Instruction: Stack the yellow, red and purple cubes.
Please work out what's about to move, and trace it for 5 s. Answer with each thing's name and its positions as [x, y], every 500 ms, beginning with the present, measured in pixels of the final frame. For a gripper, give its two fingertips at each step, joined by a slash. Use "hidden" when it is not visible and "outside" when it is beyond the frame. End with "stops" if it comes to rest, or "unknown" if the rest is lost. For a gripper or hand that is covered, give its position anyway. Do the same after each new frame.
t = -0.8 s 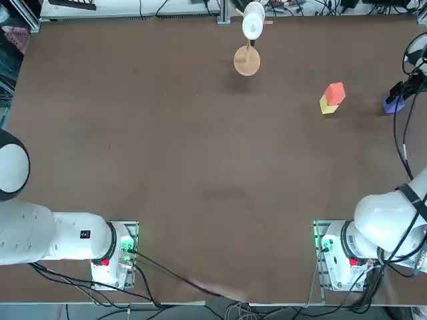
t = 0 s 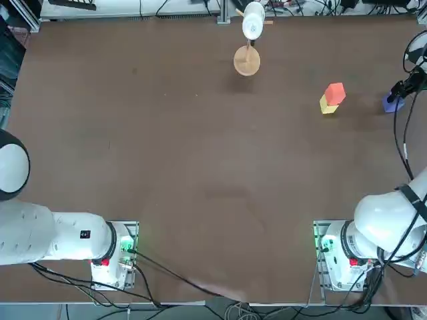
purple cube: [394, 103] [394, 92] [394, 80] [382, 73] [366, 74] [358, 76] [351, 78] [348, 83] [346, 84] stops
right gripper: [389, 101]/[402, 98] [390, 90]/[403, 87] [391, 78]/[404, 75] [379, 70]/[392, 67] [362, 71]/[376, 68] [354, 73]/[368, 70] [347, 75]/[361, 73] [344, 80]/[357, 77] [342, 81]/[355, 79] stops

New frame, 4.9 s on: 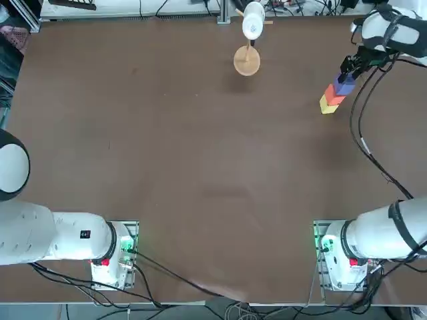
right gripper: [340, 81]/[354, 79] [339, 82]/[353, 79] [338, 82]/[353, 80] [337, 82]/[353, 81] [337, 82]/[353, 80] [340, 77]/[357, 75] [351, 63]/[369, 62] [371, 40]/[392, 39] [381, 26]/[403, 26] outside outside

